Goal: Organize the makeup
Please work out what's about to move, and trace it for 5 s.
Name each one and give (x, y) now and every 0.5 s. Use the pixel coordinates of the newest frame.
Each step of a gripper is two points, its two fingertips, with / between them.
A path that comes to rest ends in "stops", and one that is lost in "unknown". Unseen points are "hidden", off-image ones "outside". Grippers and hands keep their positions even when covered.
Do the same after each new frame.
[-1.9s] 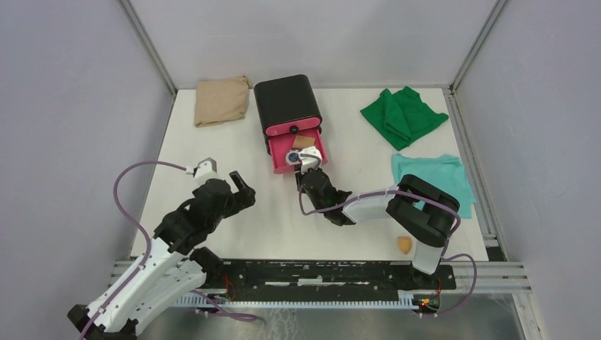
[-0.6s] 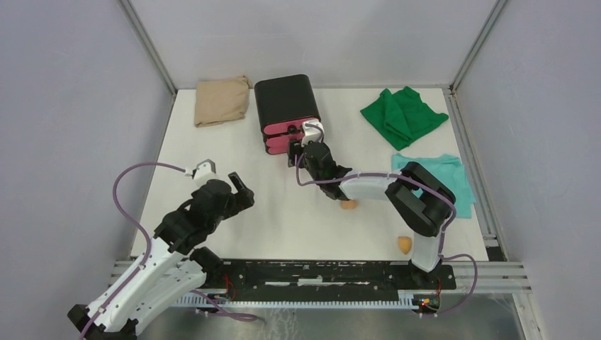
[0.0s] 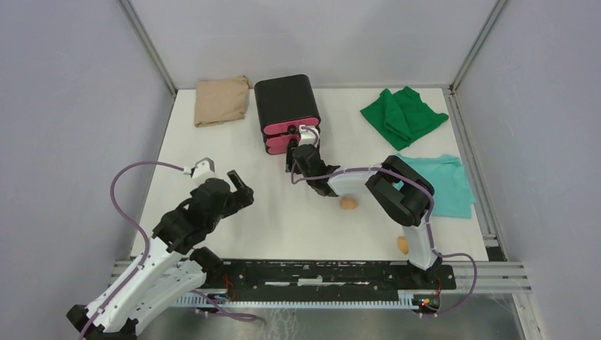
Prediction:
pink bottom drawer: (291, 134) (291, 134) (290, 133) (292, 141) (295, 155) (297, 158) stops
robot's left gripper: (227, 201)/(251, 190) (225, 202)/(249, 190) (225, 202)/(249, 190) (225, 202)/(249, 190) (227, 200)/(251, 188) (252, 196)/(277, 190) (318, 190)/(344, 201) (348, 193)/(363, 211) (344, 198)/(353, 208) (335, 187)/(340, 191) (298, 148)/(307, 151)
robot's right gripper: (288, 158)/(304, 156) (287, 152)/(300, 151) (287, 147)/(297, 146) (289, 152)/(296, 151) (298, 179)/(309, 176) (339, 173)/(367, 174) (393, 198)/(421, 209) (403, 191)/(429, 209) (405, 192)/(431, 209) stops

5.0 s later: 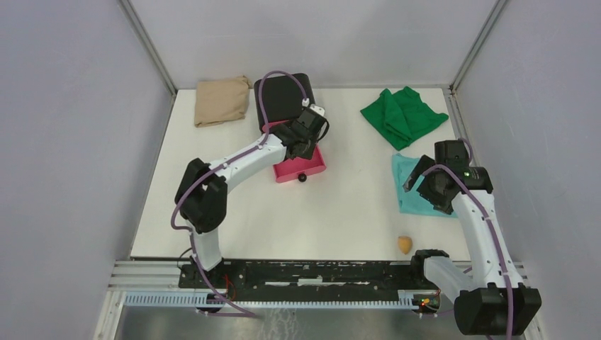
pink bottom drawer: (298, 160) (298, 160) (298, 160) (298, 160) (298, 160) (298, 160) (298, 160) (298, 160) (298, 160) (298, 160) (294, 146)
orange gourd-shaped makeup sponge: hidden (279, 163) hidden hidden hidden hidden (279, 162) (279, 162) (279, 162) (279, 162) (275, 149)
orange teardrop makeup sponge: (405, 244) (405, 244) (405, 244) (403, 244) (390, 225) (357, 191) (314, 156) (298, 149) (297, 162) (297, 169) hidden
robot's left gripper: (297, 148)/(307, 152) (288, 152)/(307, 157) (301, 152)/(322, 159) (300, 157)/(321, 165) (296, 156)/(318, 163) (245, 158)/(269, 156) (234, 173)/(257, 167) (237, 157)/(259, 149) (238, 125)/(260, 113) (251, 122)/(271, 112) (256, 123)/(276, 113)
robot's right gripper: (407, 190)/(433, 206) (403, 217)/(427, 234) (397, 231)/(417, 247) (394, 236)/(408, 248) (393, 232)/(396, 236) (353, 181)/(356, 183) (305, 152)/(316, 156) (311, 159)/(330, 163) (298, 196)/(315, 191) (297, 182)/(309, 179) (290, 160)/(301, 157)

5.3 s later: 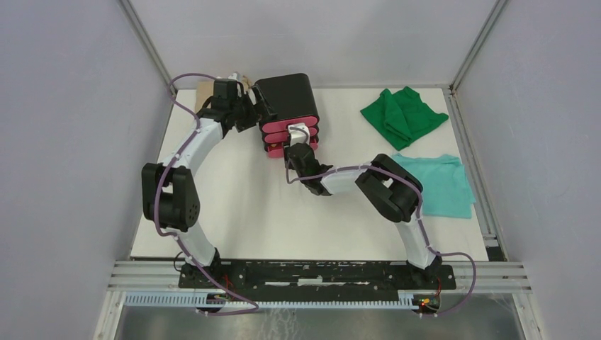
robot's left gripper: (257, 123)/(276, 113) (257, 123)/(276, 113) (246, 124)/(268, 115) (222, 158)/(247, 150) (224, 180)/(248, 173) stops
robot's right gripper: (288, 151)/(298, 149) (285, 145)/(296, 143) (293, 152)/(312, 147) (364, 157)/(394, 156) (379, 162)/(409, 167) (381, 164)/(411, 170) (373, 164)/(402, 169) (364, 167)/(393, 169) stops

